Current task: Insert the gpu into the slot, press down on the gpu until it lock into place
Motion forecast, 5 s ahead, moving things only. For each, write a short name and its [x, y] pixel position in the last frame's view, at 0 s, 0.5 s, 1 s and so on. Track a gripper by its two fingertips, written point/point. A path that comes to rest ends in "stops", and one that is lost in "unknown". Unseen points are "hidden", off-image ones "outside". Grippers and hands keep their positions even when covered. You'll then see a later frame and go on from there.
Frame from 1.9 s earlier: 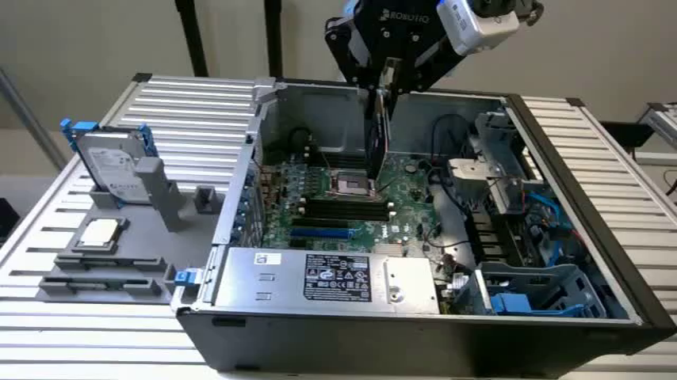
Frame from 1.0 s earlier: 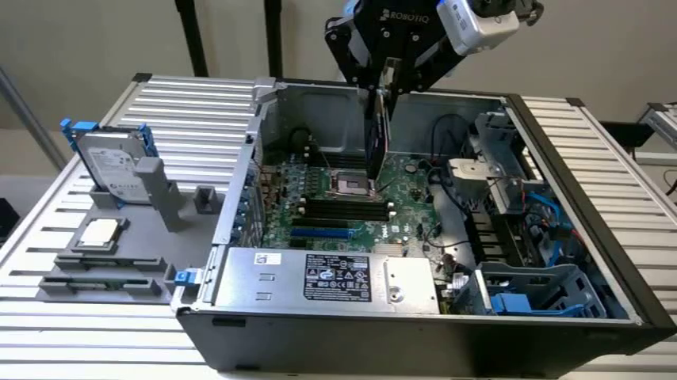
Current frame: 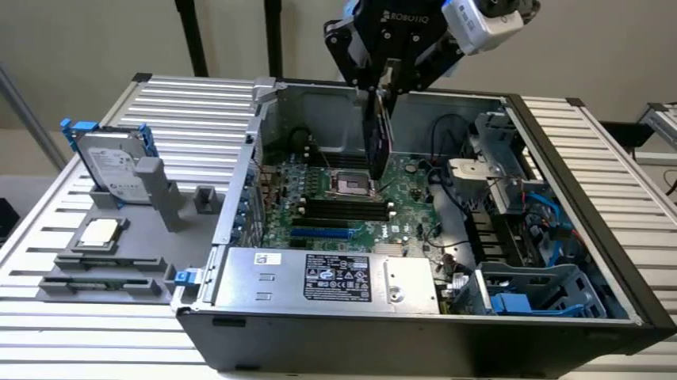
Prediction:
graphics card with black cooler: [378, 128] [376, 128] [375, 129] [375, 130] [374, 131] [373, 132] [372, 134] [371, 136] [370, 137] stops
gripper: [381, 113]/[367, 112] [380, 113]/[366, 114] [379, 115]/[365, 116] [377, 116]/[364, 118] [376, 118]/[364, 121] [375, 120]/[363, 123] [374, 122]/[363, 126] [374, 125]/[364, 130] [375, 128]/[366, 133] [375, 131]/[367, 137] [376, 133]/[369, 140]

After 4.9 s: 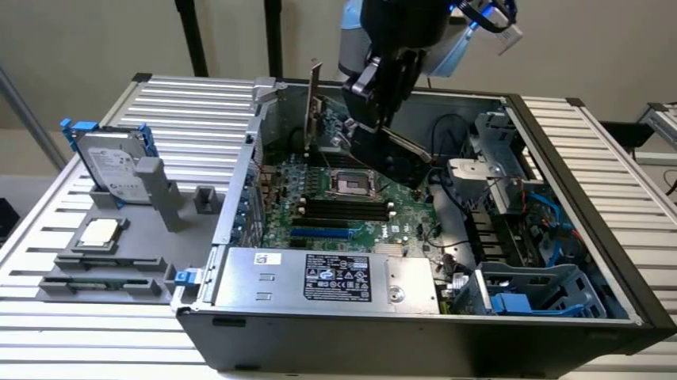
graphics card with black cooler: [369, 140] [369, 143] [369, 146] [369, 150] [368, 153] [368, 157] [366, 160] [354, 164] [343, 168] [333, 173] [329, 178]
gripper: [376, 133]/[368, 139] [376, 135]/[370, 143] [376, 138]/[372, 146] [377, 140]/[373, 149] [377, 143]/[374, 152] [376, 146]/[375, 155] [375, 149]/[375, 158] [366, 152]/[366, 161] [350, 156]/[350, 165] [344, 162]/[344, 171] [340, 167]/[340, 176]

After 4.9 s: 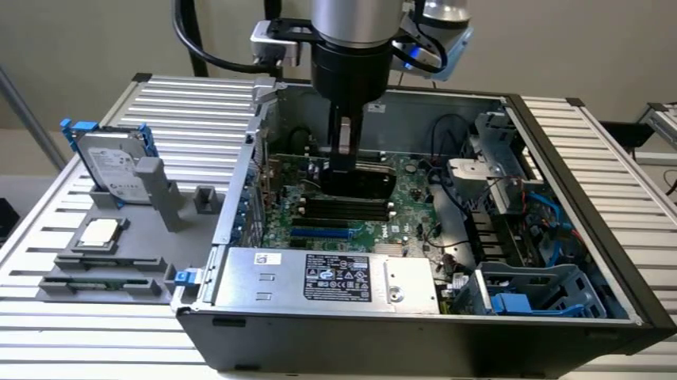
graphics card with black cooler: [329, 177] [327, 183] [326, 187] [324, 192] [323, 196] [321, 200] [319, 204] [317, 208] stops
gripper: [341, 166]/[340, 175] [339, 171]/[339, 180] [338, 176]/[337, 185] [336, 181]/[336, 190] [334, 185]/[334, 194] [332, 189]/[332, 198] [331, 193]/[330, 202] [329, 197]/[329, 206] stops

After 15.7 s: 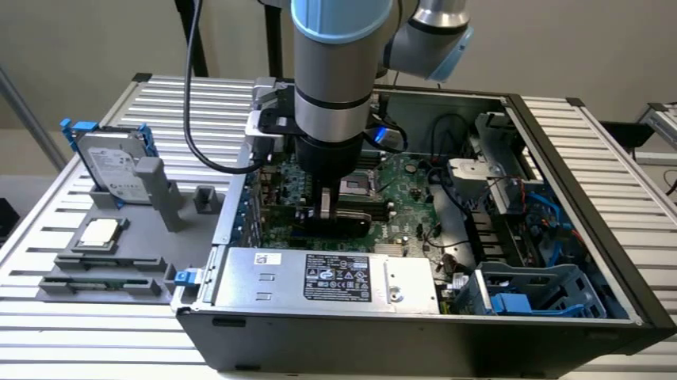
gripper: [325, 211]/[325, 220] [325, 210]/[325, 219] [325, 200]/[325, 214] [325, 194]/[325, 207] [322, 198]/[322, 203] [319, 199]/[319, 200] [316, 201]/[316, 201] [315, 203]/[315, 203] [315, 204]/[315, 204] [315, 197]/[315, 197] [317, 188]/[317, 188]

